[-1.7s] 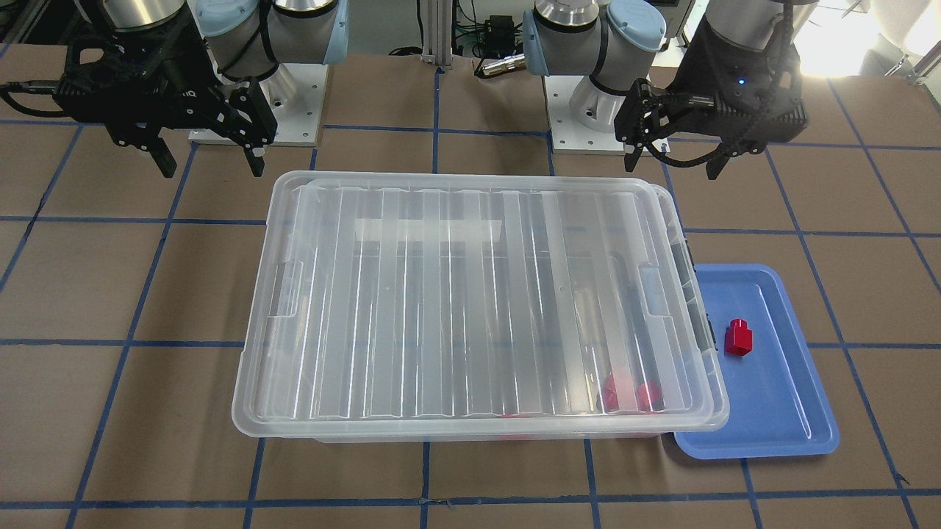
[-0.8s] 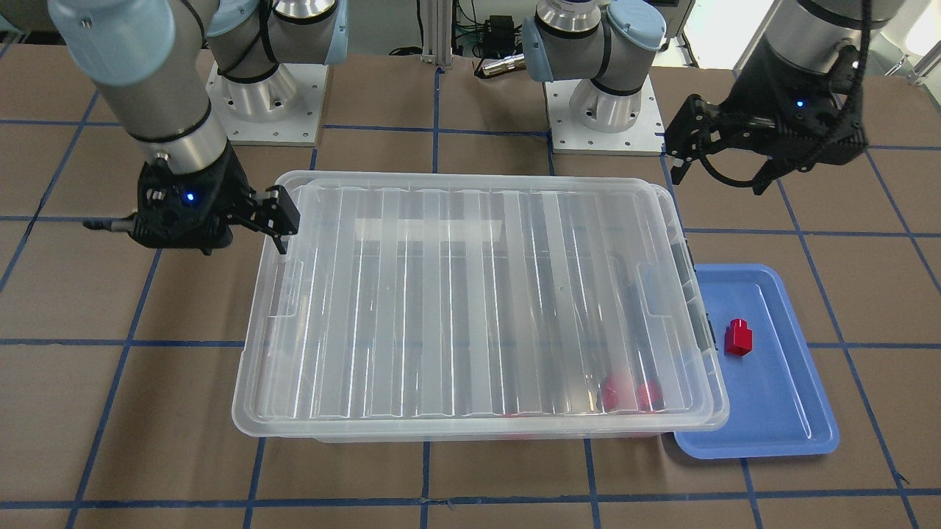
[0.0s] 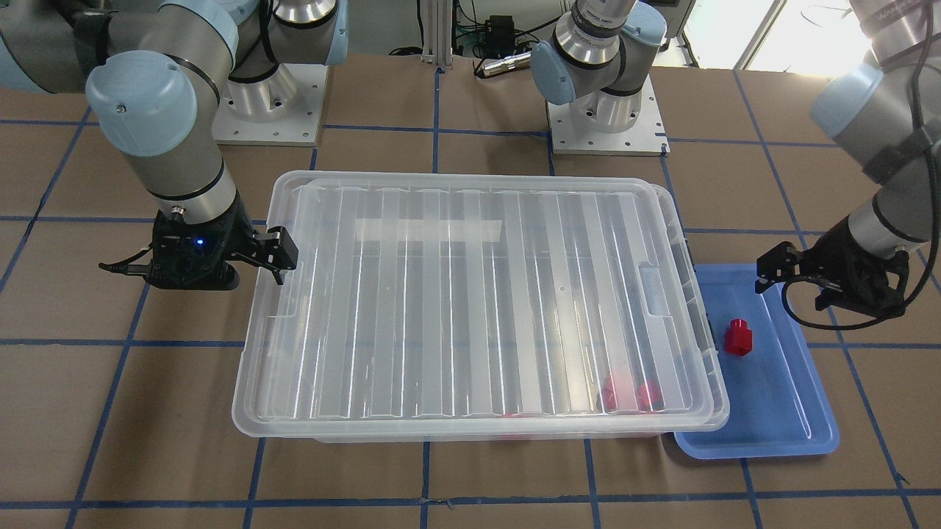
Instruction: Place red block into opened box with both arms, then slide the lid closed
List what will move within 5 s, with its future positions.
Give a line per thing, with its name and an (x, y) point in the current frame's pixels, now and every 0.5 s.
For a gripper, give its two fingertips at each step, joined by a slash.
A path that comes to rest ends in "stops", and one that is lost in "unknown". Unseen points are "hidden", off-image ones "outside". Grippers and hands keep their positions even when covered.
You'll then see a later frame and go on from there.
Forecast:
clear plastic lid: (478, 301) (453, 300) (415, 300) (379, 299) (359, 298) (343, 297) stops
red block: (738, 338) (738, 338) (738, 340) (743, 335) (766, 309) (767, 289) (702, 287) (637, 286) (614, 287) (606, 290) (599, 293)
robot's left gripper: (813, 305)/(757, 289) (774, 326)/(726, 311) (760, 340)/(714, 326) (742, 346)/(713, 336) (768, 337)/(748, 331) (767, 283)/(744, 278) (658, 266)/(635, 263) (623, 282)/(602, 280) (613, 284)/(593, 283) (608, 285)/(589, 284) (604, 294)/(585, 293)
robot's right gripper: (278, 280)/(213, 279) (253, 281)/(186, 276) (225, 279)/(156, 271) (180, 277)/(108, 263) (154, 272)/(80, 255) (138, 271)/(65, 252) (131, 269)/(57, 249) (122, 267)/(48, 246) (119, 260)/(42, 238) (191, 211)/(117, 204) (199, 194)/(124, 191)

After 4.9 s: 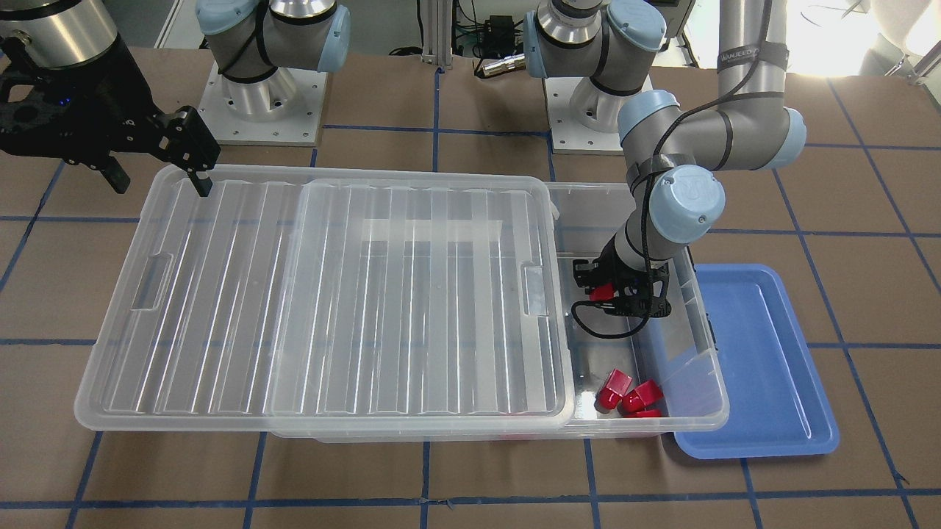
clear plastic lid: (337, 297) (337, 297) (337, 297) (337, 297) (337, 297) (337, 297) (350, 298) (382, 301) (416, 301) (451, 301) (478, 301)
robot's left gripper: (605, 291)/(586, 290) (613, 300)/(582, 299) (642, 286)/(587, 284) (669, 234)/(603, 229) (686, 198)/(610, 190) (689, 178)/(613, 170) stops
robot's right gripper: (203, 191)/(128, 189) (194, 198)/(117, 196) (194, 199)/(118, 196) (147, 207)/(70, 205) (107, 226)/(36, 229) (124, 248)/(59, 248) (131, 251)/(67, 251) (168, 255)/(105, 257) (210, 255)/(147, 259) (237, 255)/(175, 261) (263, 258)/(200, 266)

